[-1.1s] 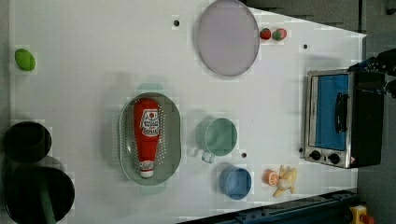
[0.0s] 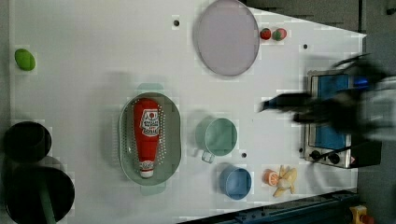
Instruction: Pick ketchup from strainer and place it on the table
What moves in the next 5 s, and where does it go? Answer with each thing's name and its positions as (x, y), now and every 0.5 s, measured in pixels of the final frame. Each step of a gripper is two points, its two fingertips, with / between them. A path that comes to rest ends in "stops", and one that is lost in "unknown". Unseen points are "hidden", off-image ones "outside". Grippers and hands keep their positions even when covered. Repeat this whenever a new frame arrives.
red ketchup bottle: (147, 134) (147, 134) (147, 134) (147, 134) (147, 134) (150, 133) (171, 126) (215, 106) (265, 79) (303, 79) (297, 91)
black robot gripper: (261, 103)/(259, 111) (205, 129)/(221, 135) (158, 131)/(183, 135) (140, 129)/(166, 132) (135, 132)/(161, 134) (140, 132)/(161, 134) (163, 124)/(182, 129) (208, 103)/(227, 109) (258, 77)/(275, 83) (296, 76)/(311, 83) (290, 89)/(306, 95)

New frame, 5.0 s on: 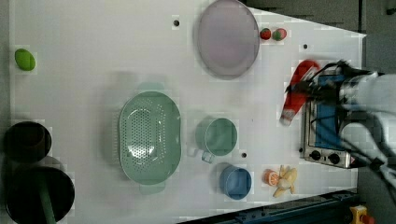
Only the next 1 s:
red ketchup bottle: (299, 90) (269, 111) (257, 111)
black robot gripper: (293, 87)/(308, 93) (263, 109)/(278, 112) (268, 102)/(272, 106)

